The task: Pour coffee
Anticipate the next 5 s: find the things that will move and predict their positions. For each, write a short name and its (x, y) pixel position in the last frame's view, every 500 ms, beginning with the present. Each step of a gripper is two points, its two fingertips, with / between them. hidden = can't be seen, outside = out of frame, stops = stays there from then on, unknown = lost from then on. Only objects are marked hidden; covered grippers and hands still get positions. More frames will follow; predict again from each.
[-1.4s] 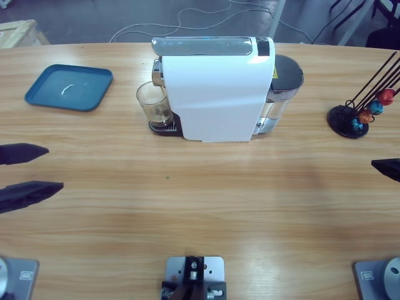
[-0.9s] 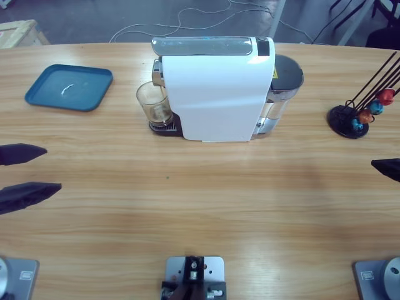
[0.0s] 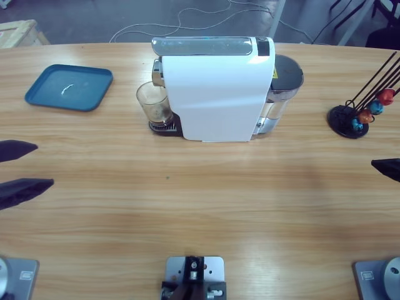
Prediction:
clear glass cup: (156, 104) (156, 104) (156, 104) (156, 104) (156, 104) (156, 104) (156, 104) (155, 103) (149, 99) (117, 85) (57, 60)
left gripper: (38, 147)/(54, 181) (29, 140)/(49, 171) (39, 86)/(71, 121) (94, 76)/(116, 108) (140, 70)/(153, 99) (149, 79)/(161, 107) (152, 81)/(163, 110) (154, 86)/(163, 109) (149, 85)/(158, 106) (112, 71)/(126, 88) (52, 51)/(67, 56)
right gripper: (371, 163)/(399, 127) (371, 163)/(399, 127) (366, 163)/(399, 127) (357, 163)/(392, 127) (348, 164)/(384, 128) (340, 168)/(376, 132) (337, 170)/(372, 134) (337, 167)/(371, 131) stops

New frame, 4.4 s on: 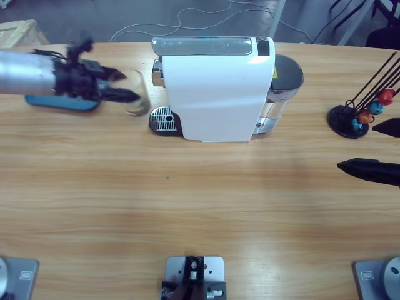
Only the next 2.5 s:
clear glass cup: (132, 92) (56, 56) (62, 73) (58, 73) stops
left gripper: (127, 77)/(141, 97) (50, 47)/(66, 52) (59, 65)/(73, 69) (55, 66)/(69, 70) (25, 67)/(41, 71) (15, 98)/(41, 111)
right gripper: (337, 164)/(372, 128) (338, 164)/(373, 128) (335, 165)/(370, 129) (334, 166)/(369, 130) (339, 166)/(373, 129) (367, 159)/(390, 124)

